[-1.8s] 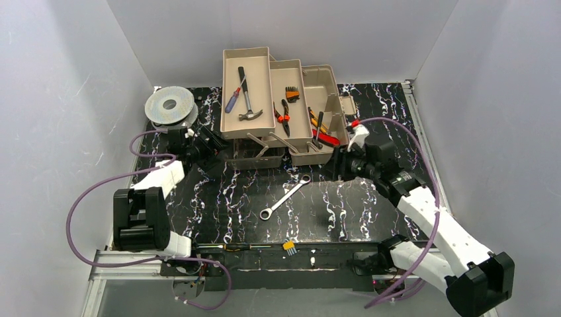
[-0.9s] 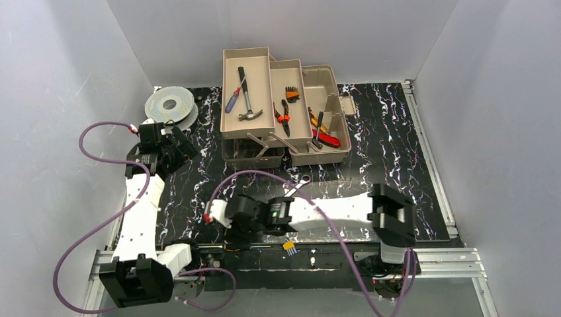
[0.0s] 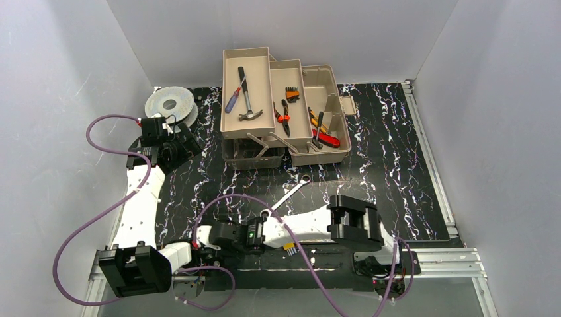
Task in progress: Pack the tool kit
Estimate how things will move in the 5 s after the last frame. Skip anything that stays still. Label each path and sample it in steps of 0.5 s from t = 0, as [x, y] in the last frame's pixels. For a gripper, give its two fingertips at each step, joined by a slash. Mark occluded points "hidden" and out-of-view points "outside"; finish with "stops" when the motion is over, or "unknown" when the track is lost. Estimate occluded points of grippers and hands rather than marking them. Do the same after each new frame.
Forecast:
black and yellow screwdriver: hidden hidden [309, 131] [324, 112] [322, 109] [325, 120] [327, 125] stops
robot's left gripper: [179, 163]/[201, 149] [181, 162]/[202, 147] [188, 160]/[209, 147] [193, 162]/[213, 149] [202, 165]/[221, 153] [205, 165]/[223, 153] [207, 166]/[225, 154] [211, 165]/[227, 153] stops
robot's right gripper: [234, 248]/[234, 242] [248, 203]/[251, 198] [314, 124]/[319, 123] [325, 103]/[329, 103] [324, 94]/[328, 95] [318, 91]/[334, 94] [336, 95]/[354, 98] [341, 114]/[357, 119] [340, 122]/[354, 126] [337, 150]/[347, 153] [345, 151]/[355, 154]

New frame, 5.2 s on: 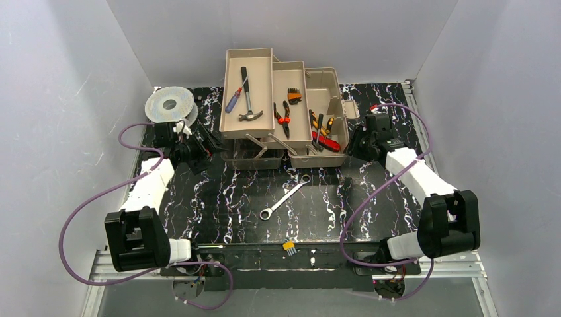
black and yellow screwdriver: [329, 127] [329, 127] [329, 127] [329, 127] [329, 127] [328, 127] [322, 133] [315, 140] hidden hidden hidden
beige toolbox with translucent lid: [284, 111] [284, 111] [284, 111] [284, 111] [285, 112] [286, 111] [284, 110] [278, 110] [286, 112] [294, 113] [300, 121]
robot's left gripper: [215, 163]/[228, 148] [217, 157]/[229, 142] [220, 149]/[225, 143] [227, 141]/[228, 141] [226, 142]/[226, 142] [222, 131]/[222, 131] [221, 116]/[222, 116] [232, 104]/[233, 105] [277, 109]/[277, 109] [316, 132]/[335, 150] [270, 110]/[293, 110]
robot's right gripper: [345, 151]/[354, 154] [339, 131]/[350, 135] [337, 135]/[348, 138] [336, 139]/[347, 143] [335, 140]/[345, 144] [333, 140]/[343, 144] [331, 137]/[340, 141] [340, 135]/[350, 140] [349, 133]/[358, 139] [355, 130]/[366, 139] [356, 128]/[366, 136]

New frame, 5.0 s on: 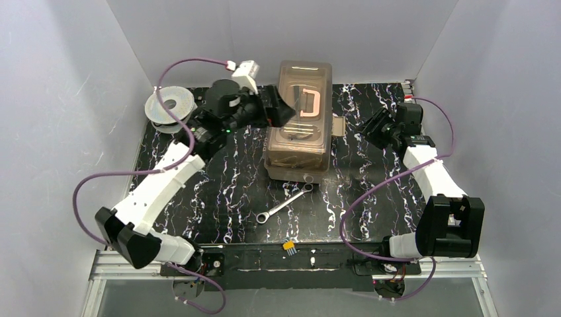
robot's left gripper: [273, 110]/[296, 111] [261, 130]/[276, 120] [268, 141]/[281, 131] [259, 162]/[271, 155] [244, 150]/[262, 144] [233, 123]/[253, 116] [246, 116]/[264, 108] [255, 112]/[270, 105] [260, 112]/[275, 104] [264, 117]/[279, 110] [263, 119]/[278, 113]
robot's right gripper: [357, 129]/[366, 137] [324, 109]/[335, 113] [319, 117]/[332, 121] [311, 123]/[324, 126] [340, 117]/[351, 124] [352, 131]/[360, 140] [338, 137]/[343, 143] [324, 132]/[325, 136] [323, 131]/[323, 134] [324, 133]/[324, 134] [328, 132]/[328, 134]

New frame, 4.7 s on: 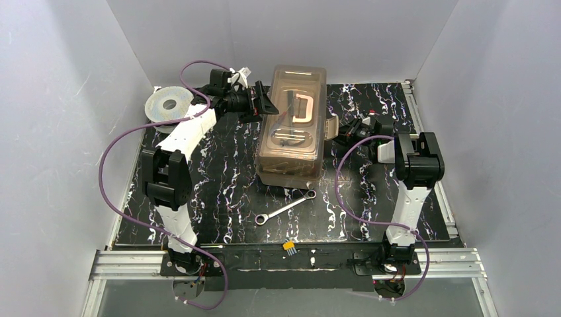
robot's right gripper: [326, 132]/[326, 133] [329, 131]/[329, 133] [329, 130]/[330, 130] [329, 128]/[332, 128] [330, 136]/[333, 137] [320, 137]/[322, 138] [322, 136]/[324, 137] [326, 124]/[329, 125] [337, 123]/[339, 123] [317, 125]/[317, 125] [331, 130]/[333, 130]

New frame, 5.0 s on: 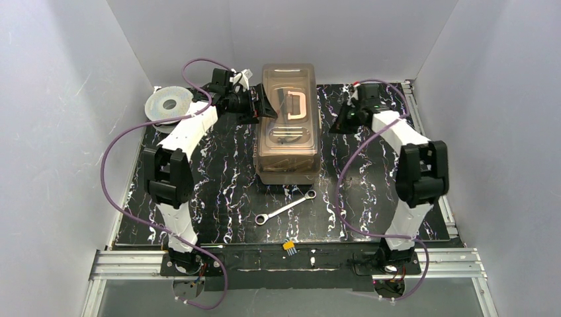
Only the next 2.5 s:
robot's left gripper: [259, 121]/[277, 116] [221, 132]/[245, 128] [193, 167]/[217, 158] [189, 159]/[213, 153] [189, 163]/[213, 161] [193, 160]/[217, 160]
robot's right gripper: [331, 130]/[332, 130] [361, 140]/[375, 143] [368, 153]/[379, 153] [378, 153]/[390, 155] [373, 152]/[394, 155] [372, 151]/[395, 155]

